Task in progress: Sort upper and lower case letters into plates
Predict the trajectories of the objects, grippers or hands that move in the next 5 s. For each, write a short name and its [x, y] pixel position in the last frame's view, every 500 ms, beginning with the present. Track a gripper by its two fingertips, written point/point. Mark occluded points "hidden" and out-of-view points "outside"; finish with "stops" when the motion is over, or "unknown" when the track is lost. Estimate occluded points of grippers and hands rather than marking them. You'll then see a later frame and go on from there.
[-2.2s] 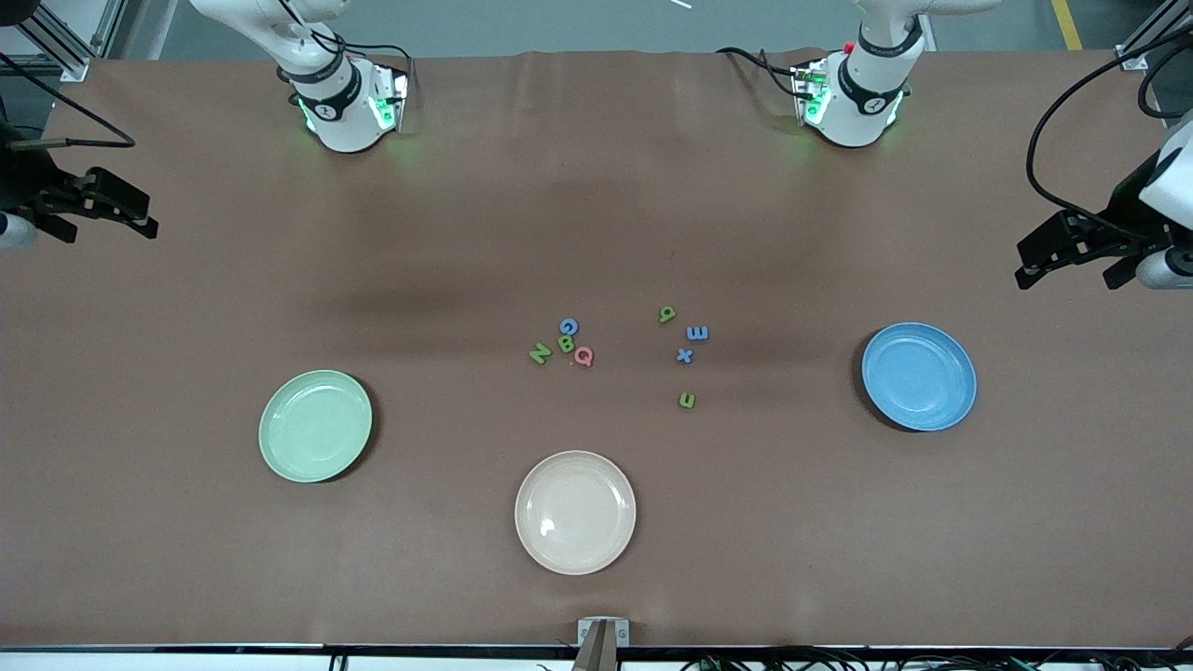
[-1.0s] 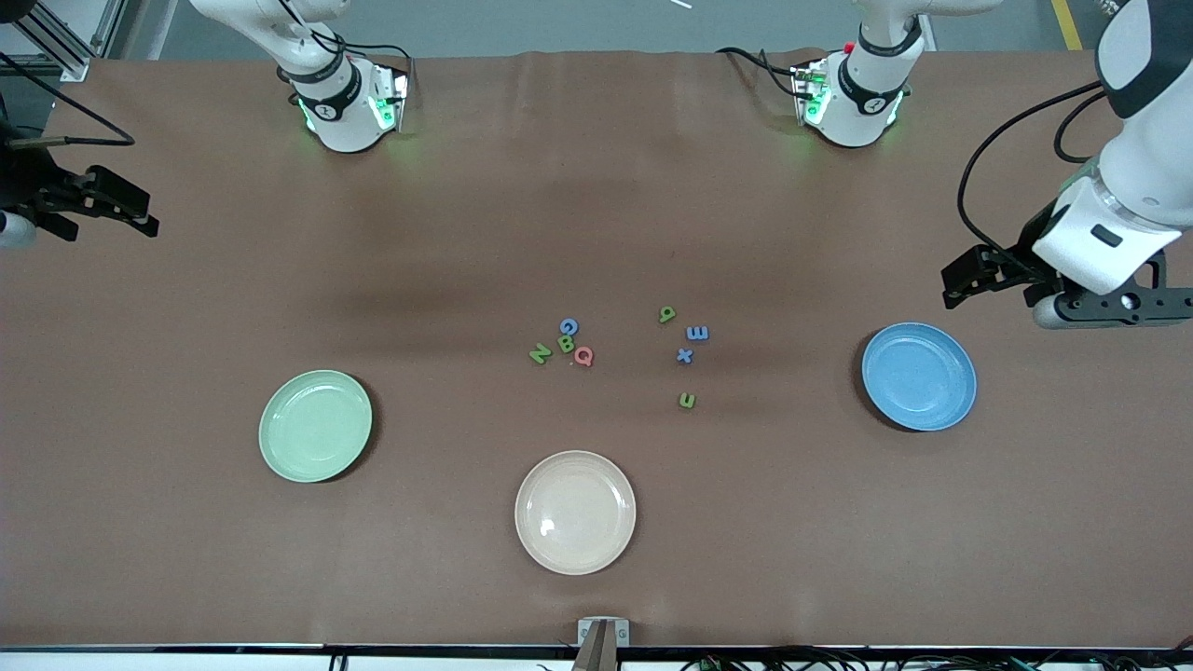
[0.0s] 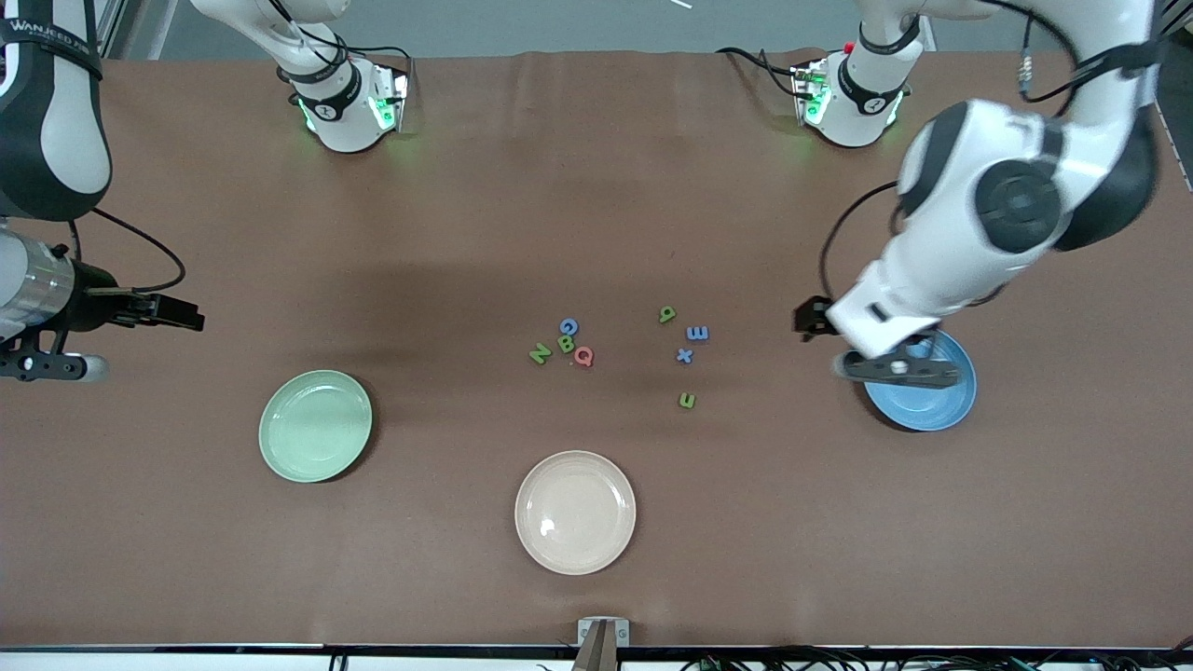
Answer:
robot's left gripper: [801, 337]/[866, 344] [686, 357]/[740, 370] [661, 381]/[710, 396] [657, 389]/[701, 403] [663, 395]/[699, 407] [667, 392]/[697, 401] [673, 395]/[690, 400] [674, 396]/[687, 400] [703, 385]/[717, 389] [826, 348]/[843, 353] [908, 349]/[924, 354]
robot's right gripper: [139, 320]/[201, 323] [288, 324]/[341, 344] [436, 326]/[478, 353] [481, 341]/[517, 368] [508, 351]/[541, 377] [518, 352]/[546, 374] [530, 347]/[552, 364] [531, 355]/[544, 365] [426, 391]/[442, 400] [312, 404]/[329, 410] [311, 398]/[327, 403]

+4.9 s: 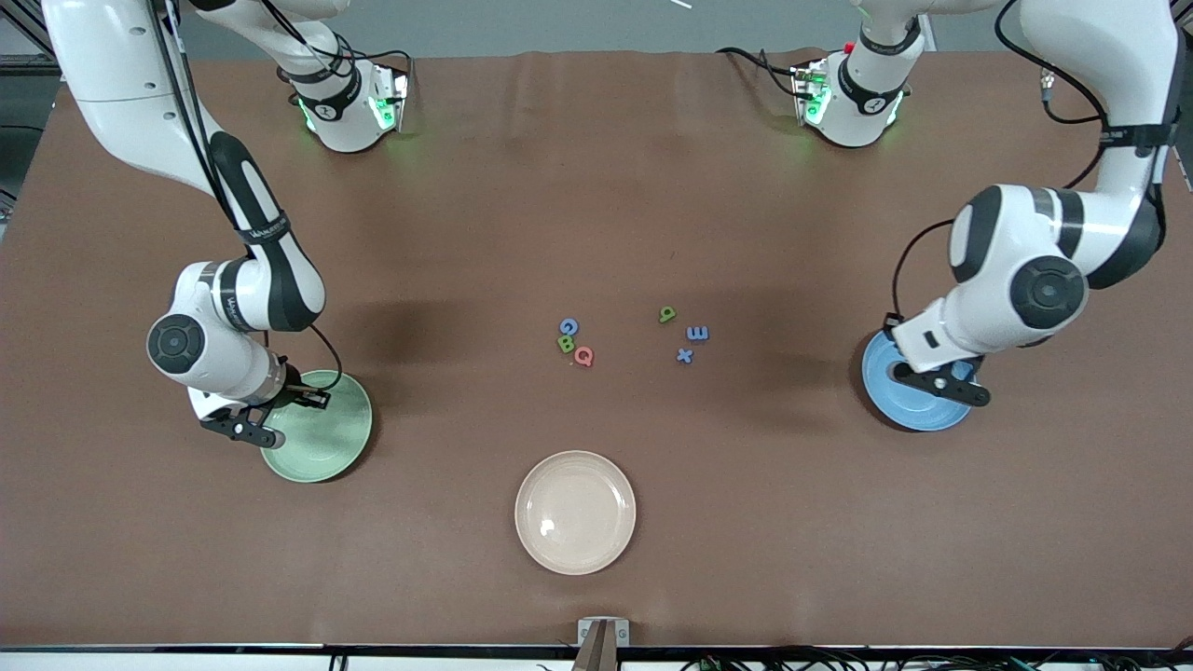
robot's left gripper: [896, 344]/[912, 348] [927, 375]/[941, 380] [932, 388]/[947, 393] [934, 390]/[949, 394] [920, 385]/[962, 398] [838, 364]/[896, 379] [739, 352]/[794, 368] [676, 350]/[727, 367] [661, 360]/[710, 375] [659, 350]/[704, 363] [667, 351]/[701, 361]
robot's right gripper: [306, 399]/[322, 404] [322, 396]/[339, 401] [307, 395]/[352, 408] [411, 372]/[455, 391] [510, 349]/[556, 358] [555, 345]/[602, 345] [552, 356]/[598, 355] [559, 361]/[599, 359] [563, 361]/[596, 361] [572, 363]/[589, 363] [523, 400]/[540, 400]

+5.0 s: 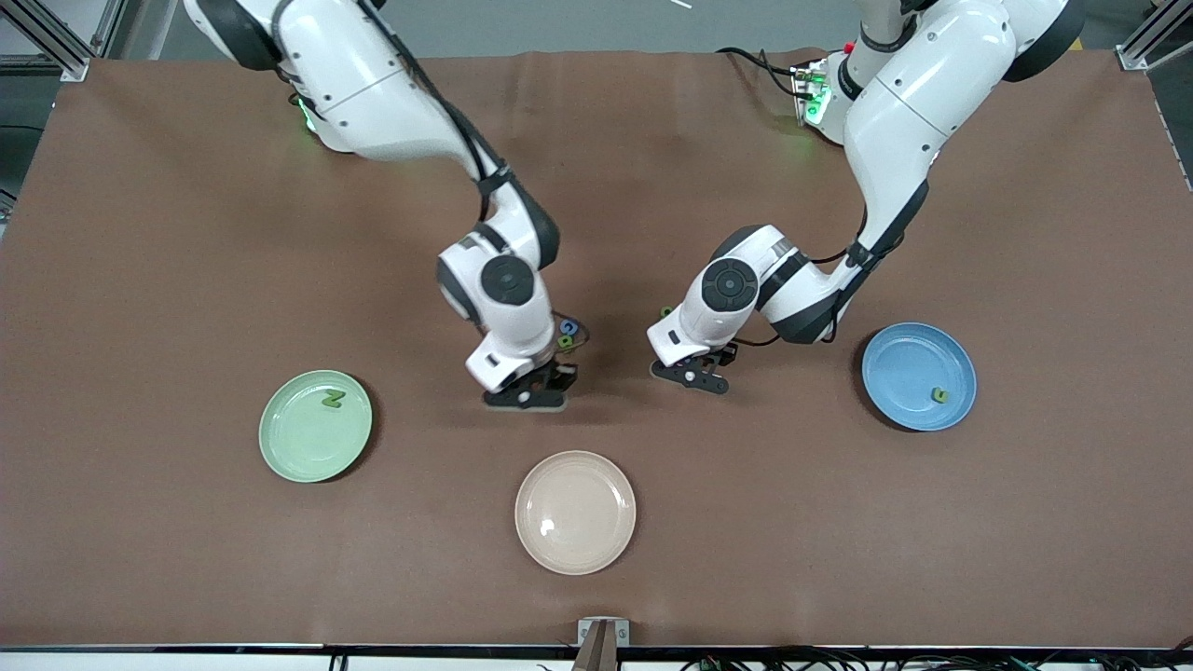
robot's left gripper: [667, 351]/[701, 361] [667, 352]/[697, 359] [674, 356]/[690, 360] [675, 356]/[689, 360] [690, 361]/[704, 364] [774, 341]/[790, 346] [872, 333]/[887, 337] [913, 356]/[928, 361] [928, 368]/[943, 373] [925, 370]/[939, 375] [904, 367]/[947, 383]
robot's right gripper: [531, 396]/[548, 396] [377, 435]/[395, 432] [290, 429]/[308, 425] [292, 420]/[309, 415] [292, 427]/[309, 423] [284, 432]/[329, 423] [386, 392]/[433, 403] [510, 349]/[558, 354] [535, 346]/[580, 343] [541, 344]/[583, 340] [554, 346]/[577, 344]

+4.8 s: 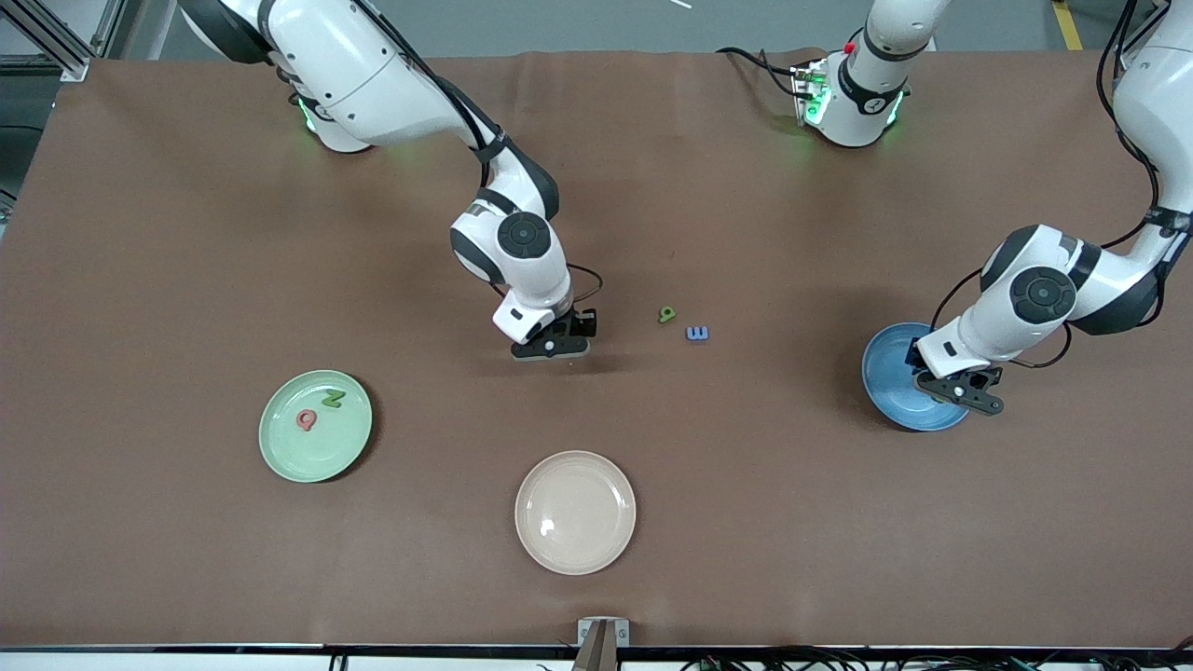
robot's left gripper: [917, 372]/[948, 383] [861, 351]/[916, 363] [725, 323]/[780, 326] [673, 327]/[724, 327] [666, 333]/[712, 330] [672, 337]/[715, 333] [675, 337]/[717, 333] [677, 336]/[714, 332] [680, 335]/[707, 333] [682, 335]/[703, 334] [690, 340]/[710, 338]
robot's right gripper: [546, 345]/[581, 342] [554, 351]/[568, 350] [467, 398]/[482, 397] [371, 425]/[386, 422] [322, 432]/[338, 429] [337, 424]/[352, 421] [325, 429]/[363, 422] [425, 391]/[473, 396] [512, 335]/[556, 351] [539, 322]/[581, 339] [556, 320]/[583, 331]

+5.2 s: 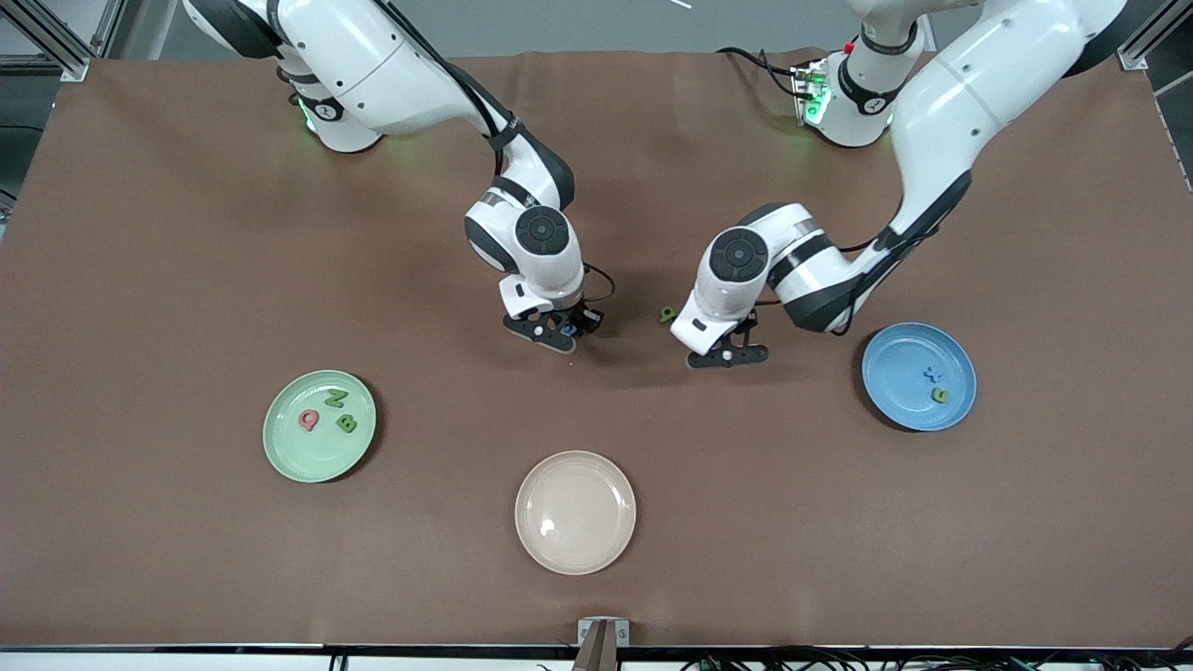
blue letter G: [569, 326] [567, 328] hidden hidden hidden hidden hidden [321, 453] stops
robot's left gripper: [697, 338]/[718, 336] [807, 335]/[831, 336] [894, 350]/[918, 355] [912, 366]/[934, 372] [907, 362]/[928, 369] [896, 362]/[917, 368] [890, 361]/[910, 367] [885, 362]/[915, 369] [838, 340]/[892, 343] [741, 311]/[792, 297] [673, 310]/[718, 291]
robot's right gripper: [560, 321]/[581, 330] [535, 339]/[551, 345] [411, 391]/[430, 394] [318, 423]/[338, 424] [306, 437]/[324, 437] [309, 448]/[327, 448] [304, 451]/[330, 451] [273, 439]/[325, 439] [234, 393]/[292, 393] [203, 337]/[265, 341] [164, 335]/[229, 342]

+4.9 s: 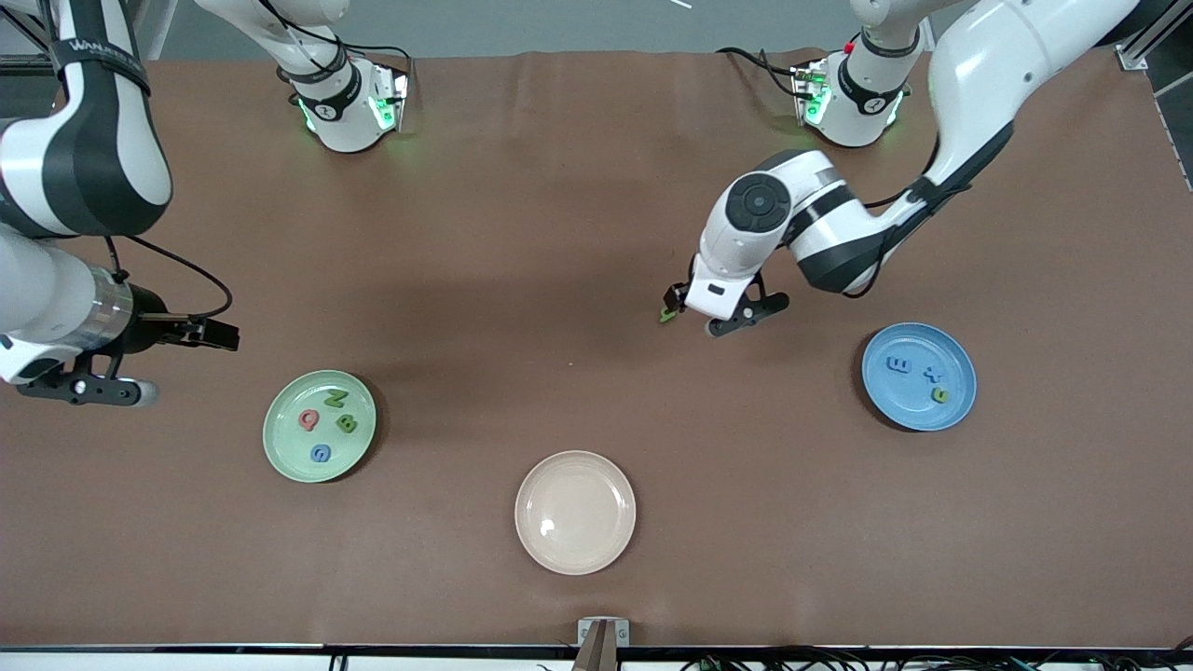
robot's left gripper: [681, 307]/[728, 288] [658, 320]/[699, 302] [651, 324]/[691, 306] [652, 328]/[688, 310] [656, 332]/[688, 313] [649, 327]/[680, 308] [651, 326]/[674, 312] [653, 325]/[669, 315] [654, 324]/[669, 315] [680, 326]/[696, 319] [776, 341]/[797, 338]
robot's right gripper: [170, 337]/[235, 343] [164, 336]/[229, 343] [163, 333]/[229, 337] [128, 323]/[198, 323] [116, 288]/[185, 289] [110, 263]/[179, 264] [116, 255]/[186, 256] [112, 237]/[182, 238] [100, 218]/[171, 219] [102, 226]/[173, 227] [107, 248]/[177, 249]

